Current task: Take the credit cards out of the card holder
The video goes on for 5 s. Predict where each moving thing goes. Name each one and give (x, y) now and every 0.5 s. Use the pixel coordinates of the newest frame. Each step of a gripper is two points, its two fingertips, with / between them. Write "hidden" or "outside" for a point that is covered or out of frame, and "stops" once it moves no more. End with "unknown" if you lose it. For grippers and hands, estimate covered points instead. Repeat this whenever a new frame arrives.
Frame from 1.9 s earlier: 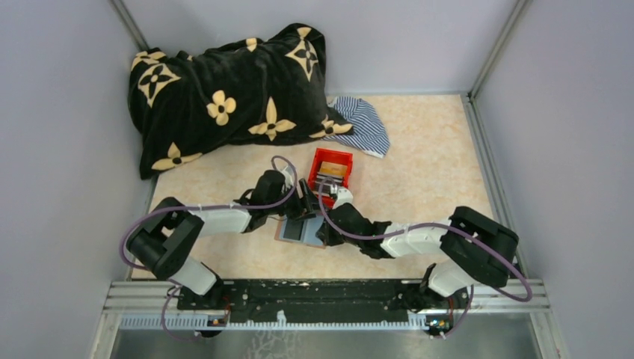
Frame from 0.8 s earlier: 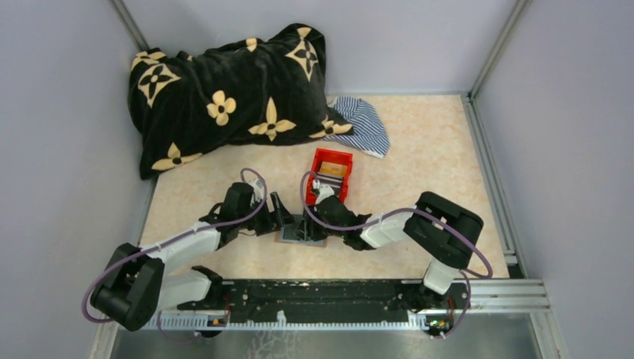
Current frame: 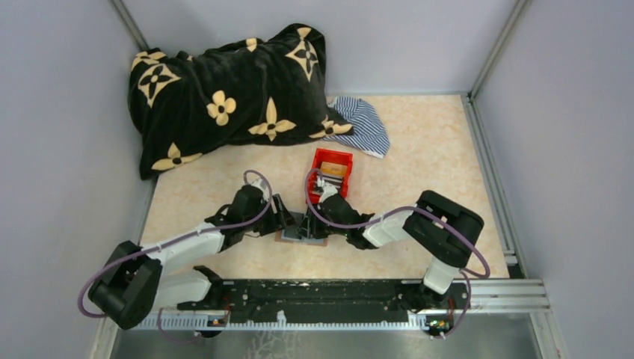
robot's left gripper: (282, 226)/(297, 221) (276, 224)/(292, 220) (281, 220)/(292, 216) (285, 231)/(295, 226) (286, 230)/(295, 226) (287, 229)/(296, 225) (278, 215)/(291, 211) (284, 213)/(303, 212) (274, 217)/(295, 216) (276, 222)/(298, 222) (279, 222)/(294, 222)
robot's right gripper: (297, 230)/(302, 229) (297, 228)/(302, 228) (298, 230)/(303, 230) (299, 232)/(303, 231) (293, 231)/(298, 231) (292, 230)/(295, 229) (292, 230)/(296, 230) (303, 225)/(310, 224) (309, 225)/(317, 224) stops

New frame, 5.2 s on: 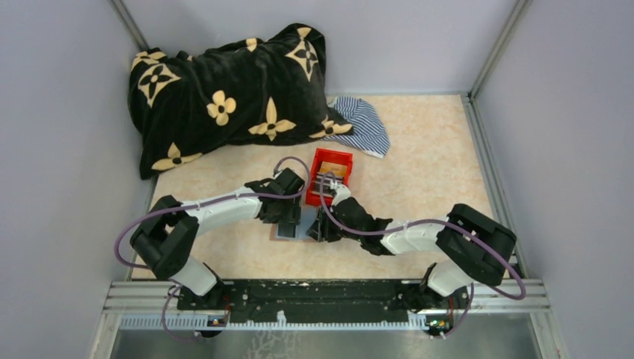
open card holder with blue sleeves: (296, 224) (295, 225) (295, 225) (294, 225) (294, 225) (294, 225) (293, 224) (294, 224) (295, 222) (308, 222) (319, 222)
black credit card: (286, 224) (286, 224) (285, 224) (285, 224) (286, 224) (286, 223) (285, 222) (286, 222) (289, 221) (302, 220) (312, 219)
robot's left gripper: (278, 221)/(296, 222) (272, 220)/(296, 221) (276, 216)/(300, 218) (274, 218)/(298, 220) (277, 221)/(299, 223) (281, 221)/(296, 223) (279, 221)/(294, 222) (282, 220)/(297, 222) (285, 220)/(300, 222) (300, 217)/(314, 219) (310, 217)/(324, 218)
robot's right gripper: (307, 232)/(315, 230) (302, 228)/(310, 226) (302, 228)/(310, 226) (303, 229)/(311, 226) (303, 228)/(311, 226) (301, 230)/(309, 228) (289, 228)/(296, 226) (289, 245)/(294, 244) (295, 246)/(300, 245) (298, 233)/(301, 233) (306, 224)/(309, 223)

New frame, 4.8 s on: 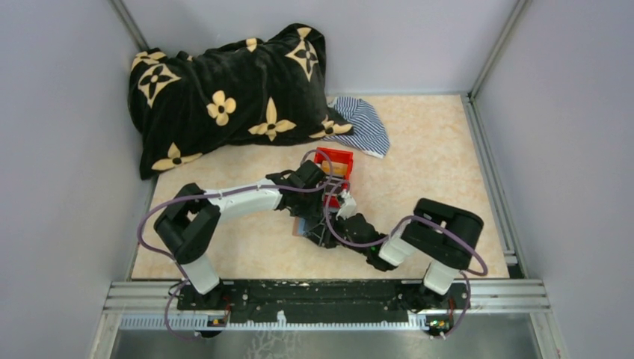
robot's right gripper: (304, 233)/(307, 232) (311, 219)/(313, 219) (325, 227)/(328, 227) (324, 226)/(326, 226) (320, 225)/(323, 225) (321, 225)/(321, 225) (323, 223)/(323, 223) (330, 226)/(330, 226) (332, 227)/(332, 227) (332, 229)/(332, 229) (317, 224)/(320, 224)

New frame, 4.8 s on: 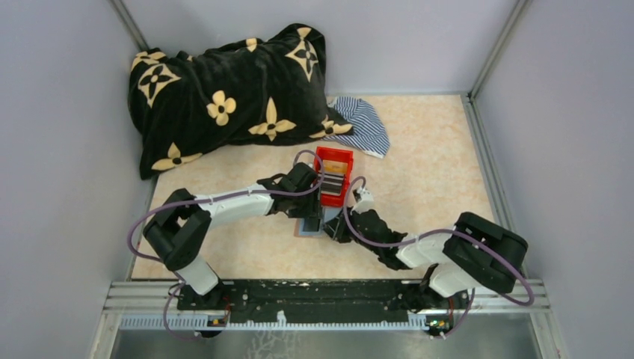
robot's right gripper: (322, 225)/(324, 225) (315, 224)/(318, 224) (319, 223)/(321, 223) (320, 222)/(323, 222) (318, 223)/(321, 223) (318, 222)/(318, 222) (316, 223)/(320, 222) (314, 222)/(318, 222) (309, 223)/(311, 224) (304, 224)/(305, 225) (307, 228)/(307, 228)

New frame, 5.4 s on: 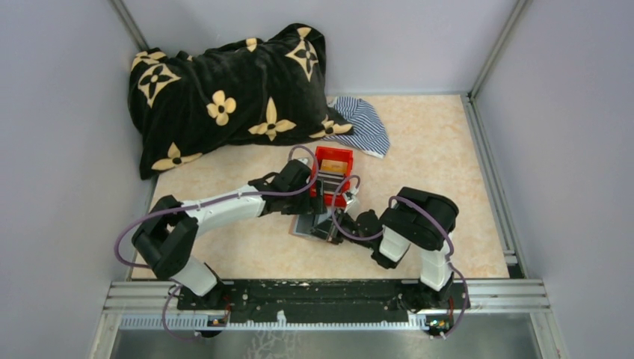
black credit card: (306, 221) (309, 224) (313, 221) (313, 222) (314, 222) (317, 222) (319, 222) (321, 223) (323, 224) stops
robot's left gripper: (302, 210)/(325, 210) (291, 207)/(310, 204) (304, 218)/(315, 215) (308, 217)/(316, 213) stops
robot's right gripper: (307, 230)/(307, 230) (311, 233)/(311, 233) (316, 231)/(316, 231) (315, 232)/(315, 232) (317, 232)/(317, 232) (319, 231)/(319, 231) (321, 232)/(321, 232) (321, 232)/(323, 232) (324, 232)/(326, 233) stops

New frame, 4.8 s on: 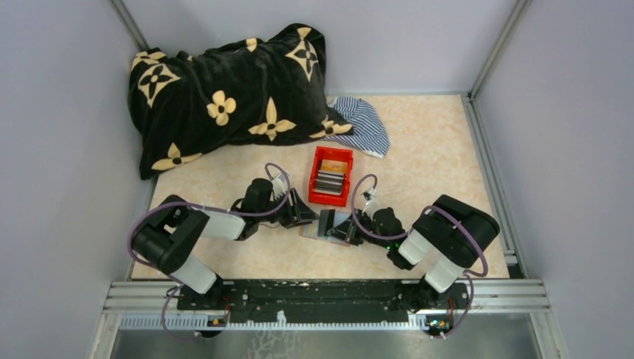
black credit card: (326, 223) (331, 221) (337, 220) (337, 225) (331, 234) (330, 238) (331, 239) (330, 231) (330, 207) (334, 177) (336, 157)
robot's left gripper: (311, 220)/(318, 216) (311, 219)/(318, 216) (310, 220)/(318, 216) (315, 204)/(323, 205) (325, 222)/(323, 231) (326, 232)/(326, 232) (327, 233)/(327, 233) (329, 229)/(326, 234) (314, 205)/(318, 216) (304, 192)/(312, 201) (302, 191)/(310, 199)
robot's right gripper: (328, 231)/(328, 231) (331, 231)/(331, 231) (344, 232)/(344, 232) (343, 233)/(343, 233) (338, 241)/(338, 241) (339, 246)/(339, 246) (332, 237)/(334, 234) (332, 235)/(332, 235) (325, 201)/(325, 201) (338, 166)/(338, 166) (335, 156)/(335, 156)

